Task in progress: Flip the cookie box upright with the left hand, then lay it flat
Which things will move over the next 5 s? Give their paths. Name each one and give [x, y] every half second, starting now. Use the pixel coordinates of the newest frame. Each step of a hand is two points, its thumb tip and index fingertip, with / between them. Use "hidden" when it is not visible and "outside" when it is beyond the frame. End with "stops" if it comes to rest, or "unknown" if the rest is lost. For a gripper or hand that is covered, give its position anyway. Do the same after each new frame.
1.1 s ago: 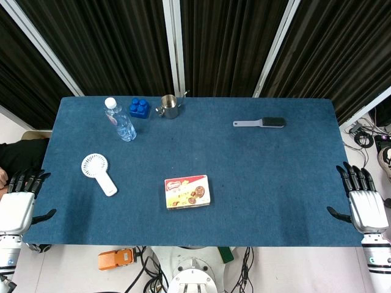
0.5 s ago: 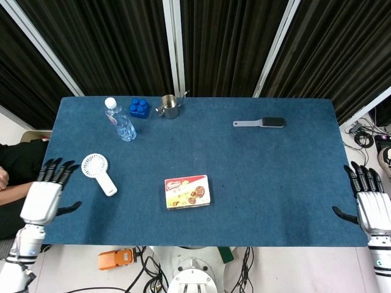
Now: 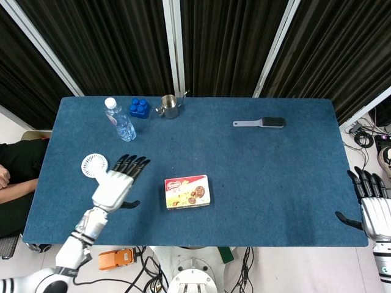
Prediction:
cookie box: [188, 192] [188, 192] [188, 192] [188, 192] [190, 190] [201, 180] [209, 174] [202, 176] [195, 173] [190, 171] [189, 171]
left robot hand: [139, 202]/[150, 160] [183, 215]/[199, 174] [191, 209]/[202, 170] [199, 208]/[205, 168] [201, 205]/[206, 172] [211, 195]/[218, 160] [217, 188]/[222, 153] [208, 188]/[212, 155] [199, 185]/[201, 149] [189, 185]/[190, 145] [183, 188]/[189, 146]
right robot hand: [335, 212]/[348, 170] [337, 214]/[349, 172] [336, 214]/[348, 172] [335, 213]/[346, 172] [334, 213]/[345, 172] [334, 214]/[344, 173] [331, 214]/[341, 172] stops
seated person's hand: [9, 174]/[9, 183] [9, 174]/[9, 183] [9, 174]/[9, 183] [9, 174]/[9, 183] [9, 174]/[9, 183] [9, 174]/[9, 183] [9, 174]/[9, 183] [9, 174]/[9, 183] [9, 174]/[9, 183] [21, 177]/[23, 185] [39, 184]/[41, 192]

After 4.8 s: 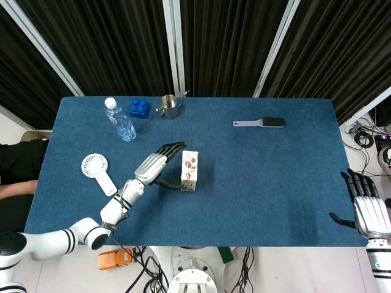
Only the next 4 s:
cookie box: [189, 171] [189, 171] [189, 171] [189, 171] [202, 169] [207, 170] [207, 174] stops
left robot hand: [183, 186]/[186, 145] [183, 190]/[194, 148] [187, 190]/[201, 149] [190, 186]/[200, 151] [201, 180]/[205, 148] [204, 181]/[209, 151] [199, 185]/[205, 150] [188, 181]/[190, 142] [117, 184]/[115, 143]
seated person's hand: [40, 183]/[43, 190] [38, 186]/[37, 195] [39, 181]/[36, 193] [43, 169]/[42, 179] [42, 174]/[43, 184] stops

